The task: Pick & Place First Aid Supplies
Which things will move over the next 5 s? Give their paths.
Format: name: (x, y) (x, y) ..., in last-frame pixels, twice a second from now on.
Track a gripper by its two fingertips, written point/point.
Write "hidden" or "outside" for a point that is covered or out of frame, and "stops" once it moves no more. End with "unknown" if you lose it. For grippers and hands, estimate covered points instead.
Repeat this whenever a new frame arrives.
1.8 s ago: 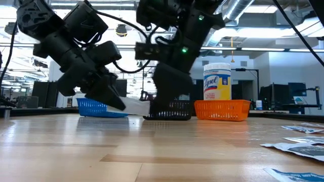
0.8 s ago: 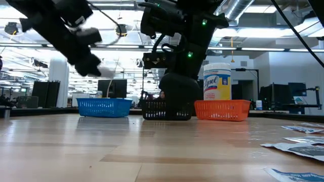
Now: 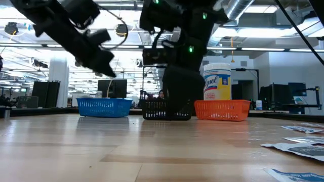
printed bandage packet: (303, 129) (303, 129) (303, 129) (303, 129) (305, 129) (239, 85) (184, 65) (162, 71) (151, 78) (148, 75) (150, 75)
robot's left gripper: (110, 76)/(114, 78) (113, 62)/(116, 63) (113, 62)/(116, 63) (113, 62)/(116, 63) (113, 62)/(116, 62) (116, 61)/(118, 61) (136, 64)/(138, 59) (143, 68)/(145, 63) (144, 78)/(147, 73) (145, 76)/(146, 76) (145, 76)/(145, 76)
robot's right gripper: (169, 117)/(170, 113) (215, 94)/(212, 91) (269, 106)/(267, 106) (293, 123)/(286, 121) (308, 142)/(301, 139) (263, 108)/(263, 108) (176, 38)/(176, 38) (167, 75)/(167, 75) (158, 73)/(158, 73) (155, 69)/(155, 69) (152, 67)/(156, 64)

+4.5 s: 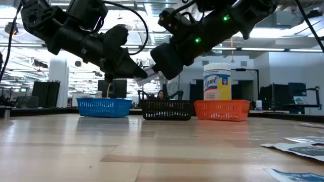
printed bandage packet: (148, 75) (150, 75) (150, 72) (149, 68) (151, 65) (153, 63) (152, 64) (150, 68) (141, 71) (114, 73) (98, 93)
robot's left gripper: (145, 76)/(146, 76) (145, 76)/(145, 76) (144, 77)/(144, 77) (142, 70)/(142, 70) (144, 66)/(144, 66) (145, 64)/(145, 64) (145, 65)/(144, 65) (144, 68)/(144, 68) (138, 74)/(138, 74) (113, 72)/(113, 72) (92, 93)/(92, 93)
robot's right gripper: (155, 69)/(155, 69) (152, 67)/(156, 64) (165, 38)/(170, 36) (159, 66)/(161, 66) (151, 56)/(153, 58) (152, 57)/(152, 58) (160, 55)/(160, 55) (169, 59)/(169, 59) (176, 63)/(177, 63) stops

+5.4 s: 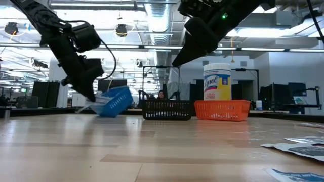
printed bandage packet: (97, 103) (90, 110) (84, 116) (84, 116) (84, 116) (84, 116) (86, 115) (85, 116) (84, 116) (84, 116) (91, 113)
blue plastic basket: (111, 102) (116, 105) (120, 108) stops
robot's left gripper: (92, 101)/(93, 101) (114, 88)/(115, 88) (112, 98)/(115, 98) (100, 85)/(104, 85) (81, 105)/(84, 106) (76, 112)/(79, 115) (77, 116)/(79, 117) (92, 97)/(92, 97) (82, 108)/(85, 110) (78, 118)/(80, 119) (84, 117)/(84, 117)
robot's right gripper: (174, 65)/(175, 64) (172, 64)/(174, 63) (172, 64)/(174, 64) (172, 67)/(173, 66) (171, 74)/(175, 71) (167, 71)/(171, 69) (166, 70)/(171, 68) stops

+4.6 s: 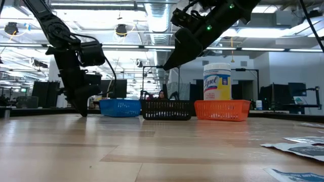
printed bandage packet: (84, 116) (93, 113) (109, 85) hidden hidden hidden hidden hidden hidden hidden hidden
robot's left gripper: (79, 119)/(80, 119) (85, 114)/(85, 114) (101, 86)/(101, 86) (111, 92)/(111, 92) (114, 95)/(116, 97) (122, 85)/(125, 86) (130, 84)/(132, 83) (139, 70)/(140, 69) (146, 53)/(148, 52) (149, 43)/(150, 42) (149, 42)/(151, 41)
robot's right gripper: (165, 69)/(169, 68) (165, 69)/(169, 68) (164, 68)/(168, 67) (161, 66)/(165, 66) (158, 64)/(162, 64) (161, 77)/(165, 76) (166, 86)/(170, 85) (186, 62)/(190, 61) (262, 74)/(272, 76) outside outside

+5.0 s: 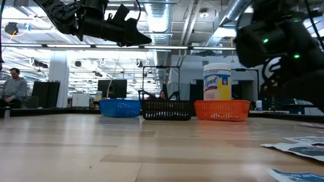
printed bandage packet: (314, 125) (314, 125) (312, 125) (305, 126) (303, 126) (303, 126) (297, 124) (263, 119) (179, 87) (169, 77) (163, 71)
robot's left gripper: (149, 42)/(151, 41) (149, 41)/(151, 40) (152, 40)/(153, 39) (153, 39)/(155, 37) (153, 45)/(154, 43) (153, 44)/(154, 42) (153, 43)/(154, 42) (151, 52)/(152, 48) (160, 71)/(160, 68) (161, 77)/(163, 75) (162, 75)/(162, 75)
robot's right gripper: outside outside outside (323, 116)/(323, 116) (307, 116)/(308, 115) (297, 129)/(297, 125) (299, 134)/(298, 133) (250, 115)/(251, 115) (176, 82)/(176, 82) (166, 71)/(166, 71) (161, 64)/(161, 65)

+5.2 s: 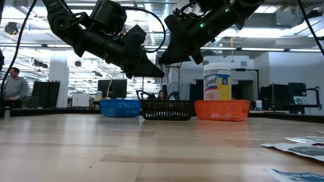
printed bandage packet: (161, 70) (161, 72) (161, 70) (162, 68) (162, 67) (163, 70) (142, 72) hidden hidden hidden hidden
robot's left gripper: (162, 75)/(163, 75) (161, 78)/(161, 78) (162, 75)/(162, 75) (162, 75)/(162, 75) (162, 74)/(162, 74) (162, 76)/(162, 76) (142, 78)/(142, 78) (121, 93)/(121, 93) (123, 78)/(125, 76) (130, 54)/(131, 52) (135, 63)/(135, 61)
robot's right gripper: (160, 63)/(161, 64) (167, 63)/(171, 65) (166, 62)/(168, 67) (166, 58)/(167, 61) (163, 58)/(163, 59) (171, 66)/(171, 66) (187, 78)/(189, 78) (181, 74)/(183, 75) (182, 74)/(185, 75) (216, 77)/(216, 77) (291, 100)/(285, 104)

